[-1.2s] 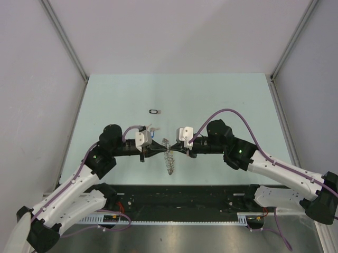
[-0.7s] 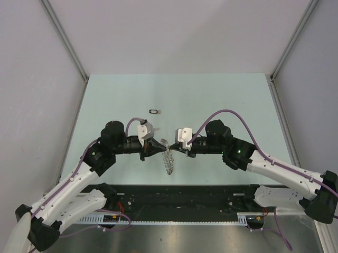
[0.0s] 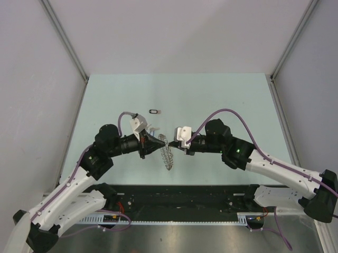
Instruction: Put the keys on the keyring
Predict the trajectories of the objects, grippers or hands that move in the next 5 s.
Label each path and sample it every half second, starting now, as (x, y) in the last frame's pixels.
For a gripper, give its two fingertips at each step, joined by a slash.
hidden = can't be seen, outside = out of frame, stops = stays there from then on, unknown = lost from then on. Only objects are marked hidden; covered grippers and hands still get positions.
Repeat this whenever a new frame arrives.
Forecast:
large metal keyring with wire loops: (166, 152) (165, 154) (168, 162) (169, 164) (171, 165) (170, 165) (168, 162) (169, 158) (167, 157) (168, 161) (170, 163)
robot's left gripper: (164, 143)/(164, 143) (162, 141)/(163, 143) (158, 134)/(163, 144) (166, 148)/(166, 155) (169, 152)/(169, 157) (170, 155)/(170, 155) (167, 151)/(167, 151) (167, 147)/(167, 147) (165, 145)/(165, 145) (160, 140)/(164, 149) (163, 144)/(164, 155)
robot's right gripper: (168, 145)/(168, 145) (167, 146)/(167, 146) (170, 150)/(170, 150) (171, 153)/(171, 153) (171, 154)/(171, 154) (171, 154)/(171, 154) (171, 151)/(171, 151) (169, 150)/(169, 150) (167, 149)/(167, 149) (168, 151)/(168, 151) (169, 154)/(169, 154)

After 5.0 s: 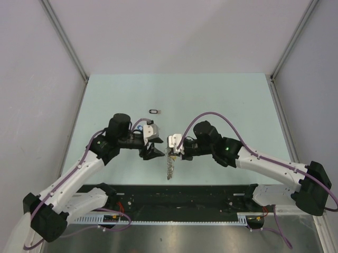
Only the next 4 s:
large metal keyring with wire loops: (170, 163) (171, 165) (169, 165) (169, 164) (167, 160) (168, 157) (173, 151) (190, 132) (186, 137)
key with yellow tag: (173, 157) (173, 158) (173, 158) (173, 157) (171, 154) hidden (182, 140) (192, 130) (193, 149)
key with green tag: hidden hidden hidden hidden hidden (173, 162) (174, 155) (187, 127) hidden
robot's left gripper: (163, 143)/(165, 154) (167, 151)/(167, 157) (168, 155)/(168, 157) (168, 156)/(168, 156) (165, 151)/(165, 151) (164, 146)/(164, 146) (156, 128)/(165, 140) (112, 121)/(132, 121) (97, 132)/(117, 129)
robot's right gripper: (169, 154)/(169, 154) (168, 155)/(168, 155) (168, 155)/(168, 155) (169, 154)/(169, 154) (169, 150)/(169, 150) (168, 149)/(168, 149) (173, 142)/(173, 142) (196, 118)/(196, 118) (195, 147)/(195, 147)

